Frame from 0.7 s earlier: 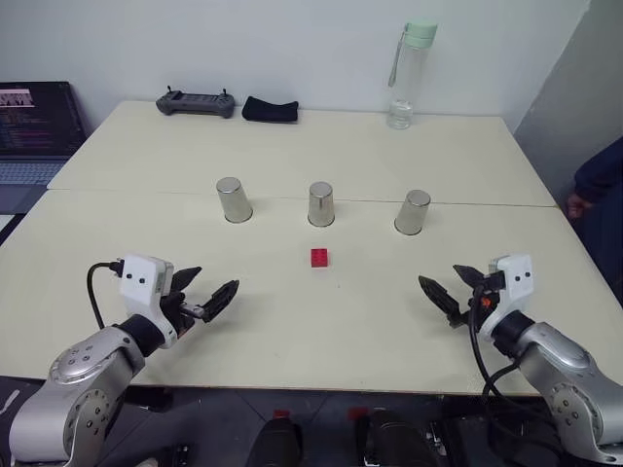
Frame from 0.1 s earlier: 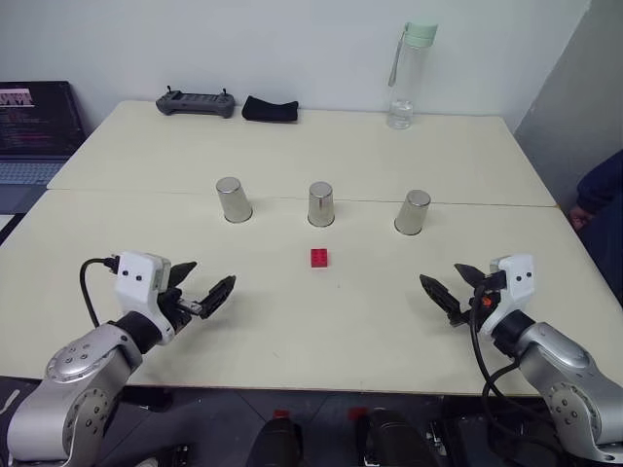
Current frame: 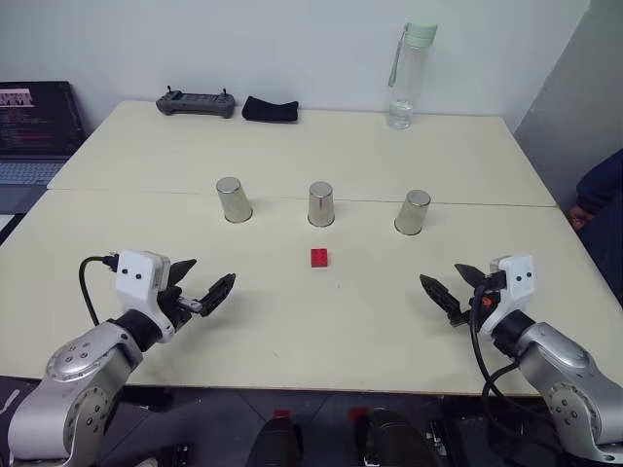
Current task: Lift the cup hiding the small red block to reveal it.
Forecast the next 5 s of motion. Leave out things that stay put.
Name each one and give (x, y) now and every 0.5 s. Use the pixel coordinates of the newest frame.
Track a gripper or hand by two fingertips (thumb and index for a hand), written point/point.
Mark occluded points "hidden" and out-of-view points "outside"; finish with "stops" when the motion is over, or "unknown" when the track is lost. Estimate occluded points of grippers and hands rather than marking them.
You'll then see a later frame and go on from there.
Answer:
steel cup: (321, 204) (321, 204) (321, 204) (320, 204) (318, 211) (329, 227) (389, 192) (413, 209) stops
steel cup: (412, 212) (412, 212) (412, 212) (412, 212) (412, 212) (410, 212) (384, 211) (327, 203) stops
left gripper: (197, 260)/(236, 273) (195, 258)/(234, 272) (194, 257)/(233, 271) (194, 256)/(233, 271) (194, 256)/(233, 271) (193, 254)/(232, 269) (192, 252)/(231, 268) (195, 251)/(233, 267) (215, 249)/(251, 269) (242, 244)/(274, 268) (271, 231)/(300, 262)
right gripper: (420, 274)/(455, 265) (420, 273)/(455, 264) (421, 272)/(456, 262) (422, 271)/(457, 261) (421, 271)/(457, 261) (420, 271)/(455, 262) (420, 270)/(456, 261) (418, 271)/(454, 261) (419, 261)/(455, 253) (417, 246)/(453, 240) (402, 220)/(436, 218)
hand on the left: outside outside outside outside (329, 217)/(303, 209) (342, 232)/(312, 230) (392, 191)/(365, 186) (426, 225)/(393, 217) outside outside outside
hand on the right: outside outside outside outside outside outside (388, 195)/(371, 199) (312, 177)/(307, 200) outside outside outside

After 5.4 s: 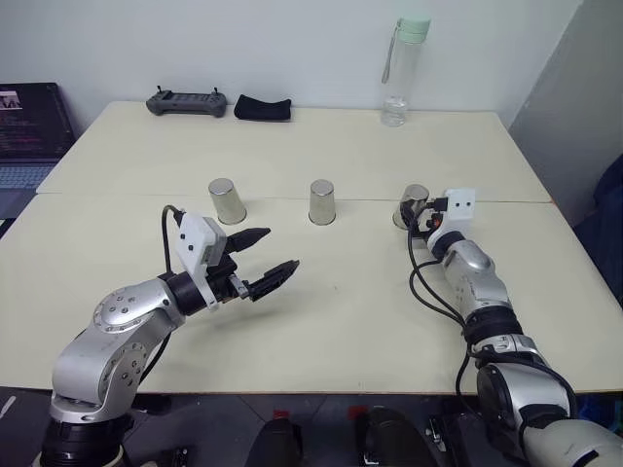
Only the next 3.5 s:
steel cup: (411, 207) (411, 207) (411, 203) (415, 192) (437, 195) (440, 216) (441, 225) (441, 225)
left gripper: (271, 230)/(299, 261) (268, 230)/(296, 261) (266, 230)/(294, 261) (264, 230)/(294, 261) (263, 231)/(293, 261) (266, 232)/(295, 261) (259, 240)/(289, 267) (237, 258)/(273, 281)
right gripper: (401, 203)/(434, 200) (394, 201)/(429, 196) (398, 201)/(426, 195) (400, 190)/(431, 187) (420, 193)/(452, 190) (422, 215)/(455, 211) (420, 235)/(458, 228) (415, 260)/(453, 249)

